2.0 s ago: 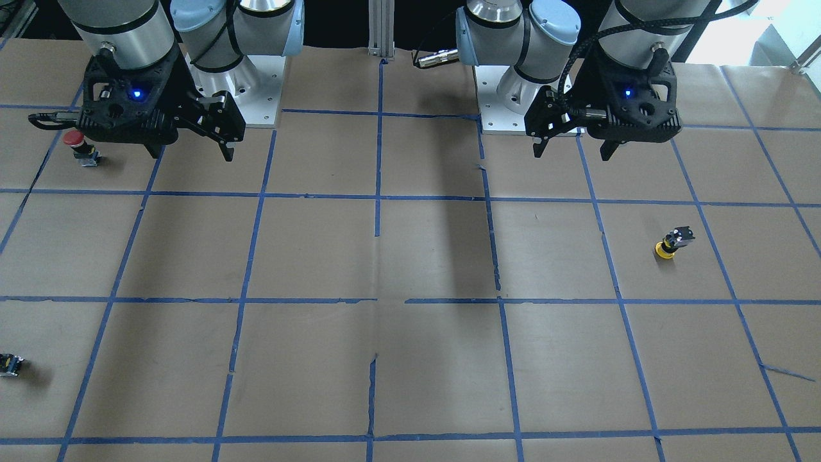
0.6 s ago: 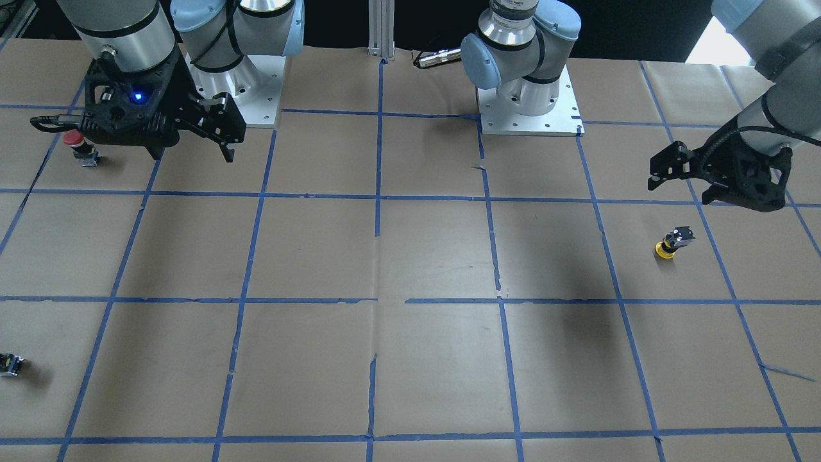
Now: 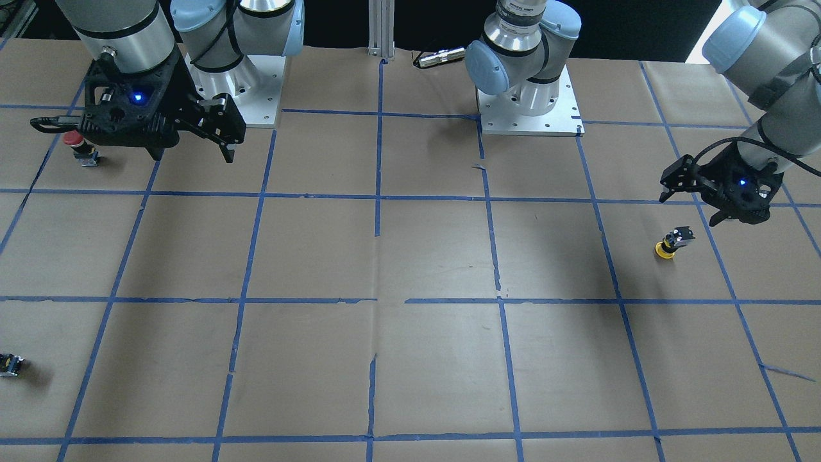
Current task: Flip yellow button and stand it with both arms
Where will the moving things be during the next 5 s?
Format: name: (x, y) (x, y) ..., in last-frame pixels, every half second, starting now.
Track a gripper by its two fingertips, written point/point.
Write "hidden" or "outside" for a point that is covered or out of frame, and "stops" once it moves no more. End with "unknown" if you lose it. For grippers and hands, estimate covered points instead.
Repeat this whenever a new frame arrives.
yellow push button: (675, 241) (675, 241) (675, 241) (677, 240) (675, 240) (674, 240) (674, 241) (675, 241) (674, 241) (668, 239) (630, 219)
robot's left gripper: (708, 220)/(662, 199) (710, 251)/(672, 222) (701, 263)/(675, 228) (700, 260)/(676, 223) (698, 259)/(672, 223) (702, 260)/(676, 224) (704, 261)/(679, 224) (696, 253)/(674, 215) (692, 247)/(674, 213) (685, 244)/(677, 226) (677, 239)/(670, 225)

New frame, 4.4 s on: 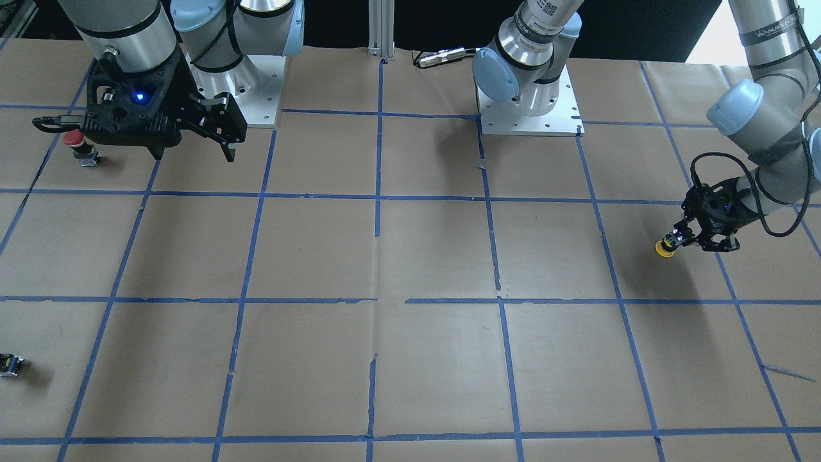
yellow push button: (673, 241) (636, 222) (598, 203) (555, 182) (480, 156) (406, 130) (370, 115) (340, 102) (331, 98) (324, 95) (318, 92)
robot's left gripper: (685, 244)/(676, 225) (681, 242)/(674, 227) (641, 223)/(633, 208) (565, 183)/(560, 166) (484, 148)/(482, 128) (413, 132)/(412, 111) (363, 115)/(363, 93) (349, 107)/(348, 85) (333, 100)/(332, 78) stops
robot's right gripper: (229, 158)/(164, 155) (229, 158)/(165, 156) (229, 159)/(164, 157) (229, 159)/(164, 157) (223, 161)/(159, 158) (209, 151)/(158, 147) (260, 109)/(234, 105) (273, 112)/(260, 87) (284, 119)/(273, 88) (296, 118)/(283, 88) (305, 113)/(291, 86)

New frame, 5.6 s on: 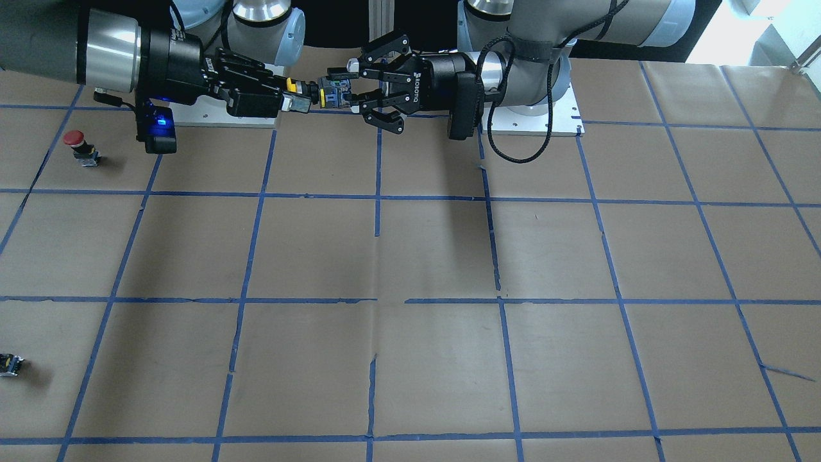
yellow push button: (318, 92) (291, 107) (264, 121) (219, 144) (151, 179) (82, 214) (54, 228) stops
robot's left gripper: (329, 99)/(327, 76) (331, 104)/(330, 67) (355, 109)/(355, 51) (405, 132)/(405, 78) (442, 156)/(440, 102) (477, 191)/(462, 143) (525, 221)/(494, 181) (569, 246)/(525, 210) (586, 244)/(534, 219) (620, 246)/(558, 229) (587, 211)/(524, 195)
robot's right gripper: (309, 104)/(302, 91) (308, 102)/(300, 89) (280, 118)/(271, 107) (215, 148)/(198, 142) (138, 193)/(117, 192) (72, 222)/(49, 222) (55, 231)/(31, 232) (50, 233)/(27, 233) (61, 231)/(33, 231) (71, 202)/(21, 207) (65, 184)/(4, 193)

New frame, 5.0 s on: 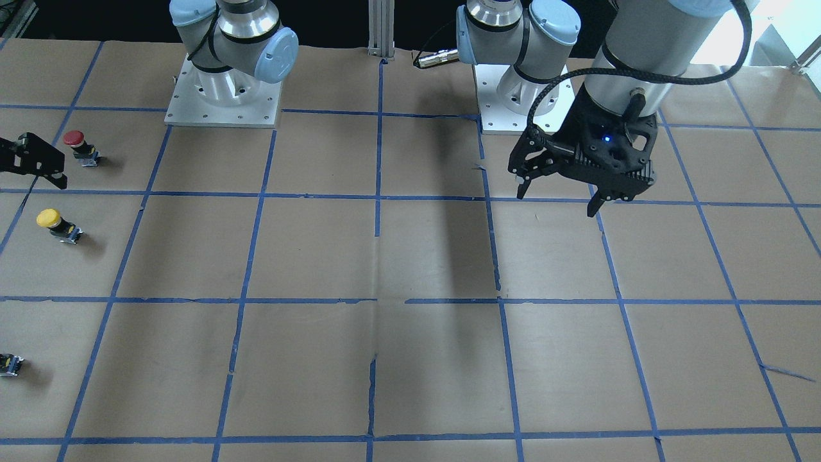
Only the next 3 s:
robot's left gripper: (587, 211)/(524, 195) (579, 168)/(516, 152) (584, 162)/(522, 150) (606, 159)/(544, 154) (613, 161)/(551, 160) (608, 160)/(546, 159) (600, 161)/(538, 162)
robot's right gripper: (65, 184)/(4, 193) (150, 168)/(78, 177) (215, 135)/(145, 140) (227, 132)/(158, 138) stops

